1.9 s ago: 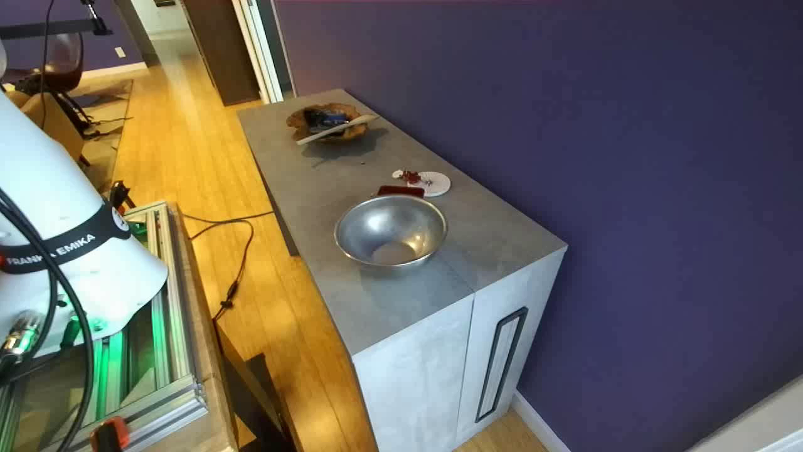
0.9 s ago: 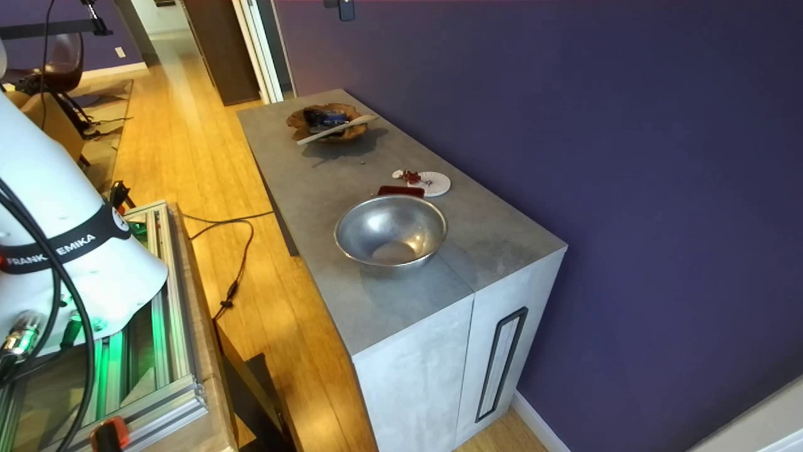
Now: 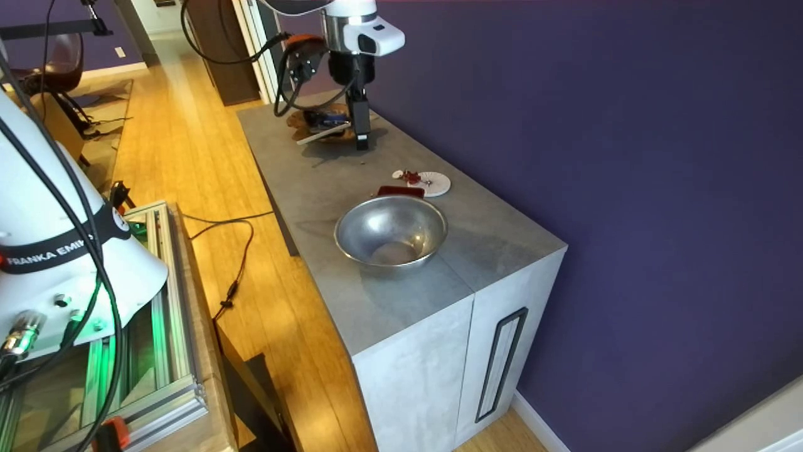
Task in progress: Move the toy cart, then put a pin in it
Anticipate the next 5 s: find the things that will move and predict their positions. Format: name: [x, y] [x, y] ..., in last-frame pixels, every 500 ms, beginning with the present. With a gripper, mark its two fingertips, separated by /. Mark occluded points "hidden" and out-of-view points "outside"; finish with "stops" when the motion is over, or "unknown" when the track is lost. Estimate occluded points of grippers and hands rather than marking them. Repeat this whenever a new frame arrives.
red toy cart: [401, 195] [401, 195] [401, 195] [401, 195] [401, 195] [401, 195] [402, 194] [399, 189] [381, 174] [367, 167] [355, 164]
gripper: [364, 148]/[358, 127] [365, 150]/[360, 130] [368, 156]/[369, 141] [390, 169]/[392, 156] [405, 184]/[407, 171] [404, 192]/[406, 178] [402, 200]/[404, 186] [404, 201]/[404, 192] [393, 181]/[390, 173] [365, 162]/[355, 159] [364, 160]/[352, 159]

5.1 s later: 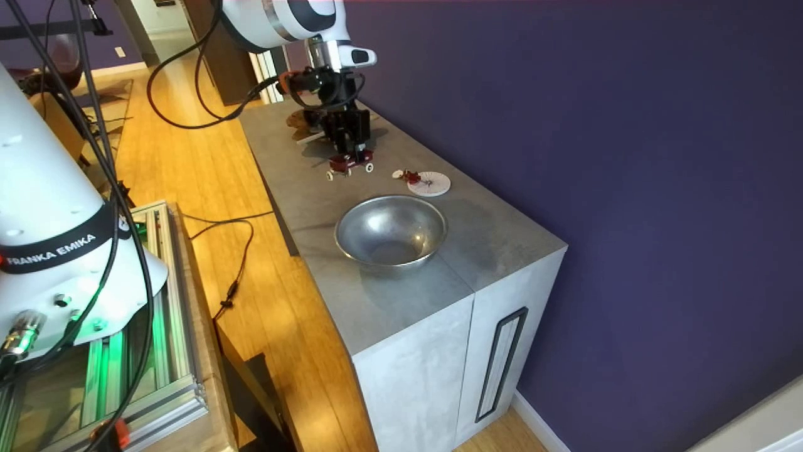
red toy cart: [351, 163] [343, 175] [345, 183] stops
gripper: [362, 161]/[348, 161] [355, 173]/[337, 174] [358, 181]/[338, 183] [367, 171]/[333, 176] [350, 152]/[320, 149] [351, 143]/[322, 139] [355, 146]/[332, 138] [360, 151]/[339, 142] [355, 155]/[336, 145] [360, 154]/[343, 143] [365, 159]/[352, 151]

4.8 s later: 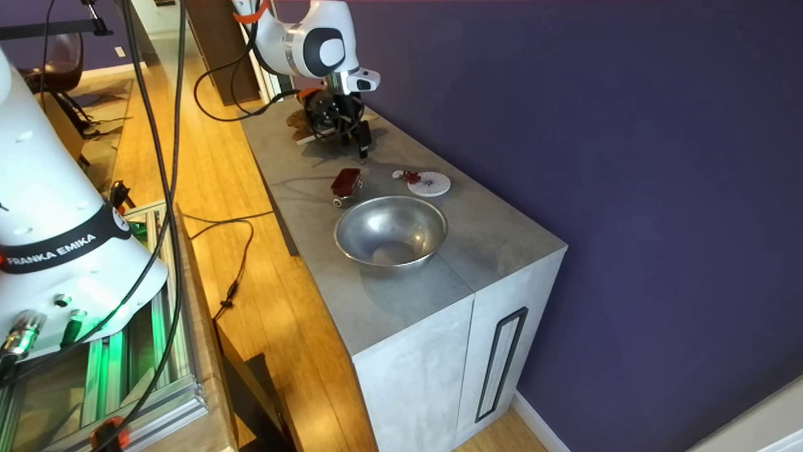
small pin: [363, 163] hidden hidden hidden hidden hidden hidden hidden hidden hidden [346, 180]
gripper: [364, 157]/[347, 146] [366, 160]/[358, 155] [364, 163]/[360, 161] [365, 165]/[358, 160] [362, 163]/[361, 162] [365, 154]/[364, 154] [365, 152]/[364, 152] [358, 167]/[356, 167] [350, 170]/[347, 170] [348, 171]/[346, 171] [354, 173]/[340, 172]

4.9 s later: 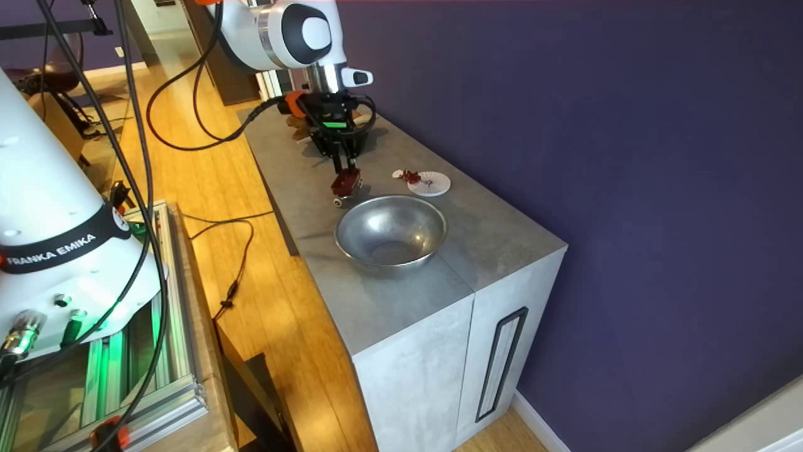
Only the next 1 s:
gripper: [353, 173]/[341, 172] [355, 158]/[329, 155] [337, 127]/[315, 119]

